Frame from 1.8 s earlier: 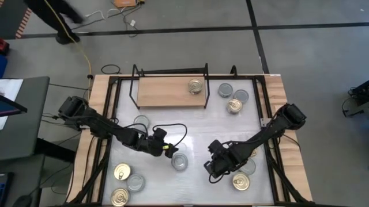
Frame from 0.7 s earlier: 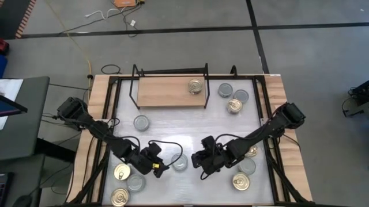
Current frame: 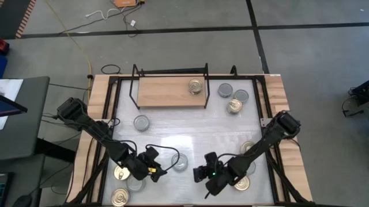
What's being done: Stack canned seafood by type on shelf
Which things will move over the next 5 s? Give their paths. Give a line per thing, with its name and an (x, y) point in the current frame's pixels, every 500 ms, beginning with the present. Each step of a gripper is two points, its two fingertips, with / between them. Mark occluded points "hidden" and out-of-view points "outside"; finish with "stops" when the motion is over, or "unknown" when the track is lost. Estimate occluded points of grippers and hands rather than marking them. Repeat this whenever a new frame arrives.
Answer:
robot's left gripper: (161, 167)/(167, 173) (164, 162)/(170, 168) (165, 158)/(171, 164) (170, 158)/(175, 163) (171, 161)/(177, 165) (171, 161)/(177, 165) (171, 161)/(177, 165) (171, 161)/(177, 165) (171, 161)/(177, 165) (171, 161)/(176, 166) (169, 165)/(175, 168)
robot's right gripper: (193, 169)/(198, 168) (185, 162)/(190, 161) (185, 160)/(189, 159) (186, 159)/(189, 159) (185, 162)/(188, 161) (186, 161)/(189, 160) (184, 160)/(187, 159) stops

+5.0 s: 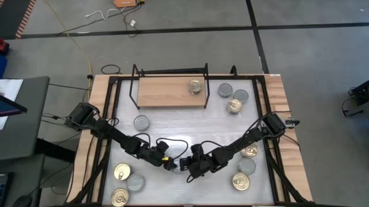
silver can: (179, 165) (179, 165) (178, 164) (177, 164) (178, 161) (181, 149) (179, 124) (178, 100) (176, 85) stops
robot's left gripper: (169, 165)/(175, 168) (171, 169)/(177, 171) (173, 164)/(179, 166) (176, 164)/(179, 165) (177, 162)/(180, 163) (182, 150)/(185, 150) (190, 125)/(192, 124) (179, 93)/(182, 93) (175, 85)/(178, 84) stops
robot's right gripper: (185, 162)/(186, 162) (186, 162)/(186, 162) (185, 162)/(186, 162) (183, 160)/(184, 160) (185, 157)/(187, 156) (206, 150)/(209, 147) (211, 158)/(214, 155) (207, 144)/(210, 142) (206, 139)/(209, 137) (206, 139)/(209, 137) (206, 142)/(210, 140)

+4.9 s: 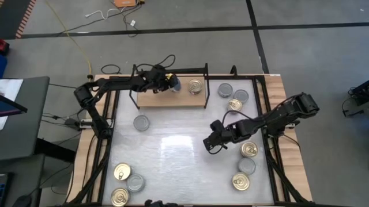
silver can: (174, 85) (176, 86) (179, 87) (180, 87) (180, 87) (180, 87) (180, 87) (180, 87) (165, 85) (152, 86) (150, 85)
robot's left gripper: (173, 86)/(177, 84) (173, 87)/(178, 85) (172, 89)/(180, 87) (174, 89)/(182, 87) (177, 80)/(184, 81) (173, 89)/(179, 90) (186, 88)/(186, 88) (182, 89)/(182, 89) (163, 89)/(163, 89) (152, 90)/(152, 90) (149, 88)/(149, 88)

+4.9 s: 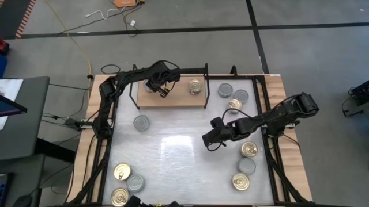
gold pull-tab can: (249, 149) (249, 149) (249, 149) (249, 149) (249, 149) (249, 149) (244, 152) (222, 150) (191, 142) stops
robot's left gripper: (149, 88)/(149, 88) (151, 82)/(151, 82) (172, 107)/(172, 107) (179, 144)/(179, 144) (176, 151)/(176, 151) (170, 152)/(170, 152) (155, 149)/(155, 149) (156, 146)/(156, 146) (159, 140)/(159, 140) (173, 144)/(173, 144) (179, 146)/(179, 146)
robot's right gripper: (206, 137)/(209, 136) (206, 139)/(209, 137) (208, 147)/(211, 145) (216, 153)/(216, 152) (244, 141)/(245, 141) (248, 143)/(248, 143) (244, 153)/(244, 153) (205, 148)/(205, 148) (212, 146)/(213, 146) (212, 144)/(212, 143) (204, 138)/(206, 138)

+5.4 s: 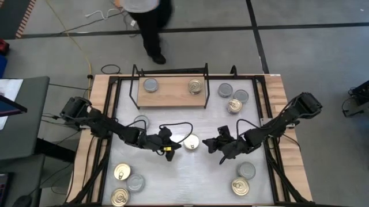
robot's left gripper: (181, 146)/(181, 147) (179, 137)/(184, 142) (177, 137)/(184, 140) (176, 135)/(183, 138) (179, 140)/(186, 141) (181, 143)/(187, 144) (181, 142)/(188, 143) (181, 145)/(188, 145) (182, 148)/(189, 147) (182, 150)/(189, 149) (180, 152)/(187, 152)
robot's right gripper: (202, 140)/(206, 139) (202, 141)/(206, 140) (198, 141)/(203, 140) (194, 142)/(198, 141) stops

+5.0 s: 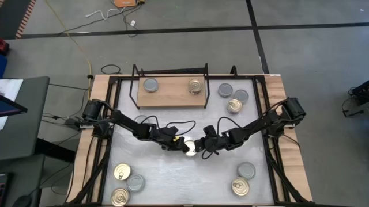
gold pull-tab can: (190, 148) (190, 148) (190, 148) (190, 148) (189, 148) (189, 148) (190, 148) (190, 148) (189, 120) (188, 91) (192, 81)
robot's left gripper: (180, 152)/(187, 152) (181, 152)/(188, 152) (182, 150)/(188, 150) (182, 148)/(189, 148) (182, 151)/(188, 150) (184, 152)/(190, 150) (187, 151)/(194, 150) (189, 150)/(193, 150) (188, 130)/(192, 130) (186, 94)/(189, 94) (193, 82)/(196, 81)
robot's right gripper: (196, 143)/(196, 143) (196, 144)/(196, 143) (196, 144)/(197, 143) (197, 144)/(197, 143) (197, 144)/(197, 144) (198, 144)/(198, 144) (197, 145)/(197, 145) (196, 146)/(198, 145) (204, 144)/(206, 143) (202, 141)/(204, 141) (199, 130)/(201, 130)

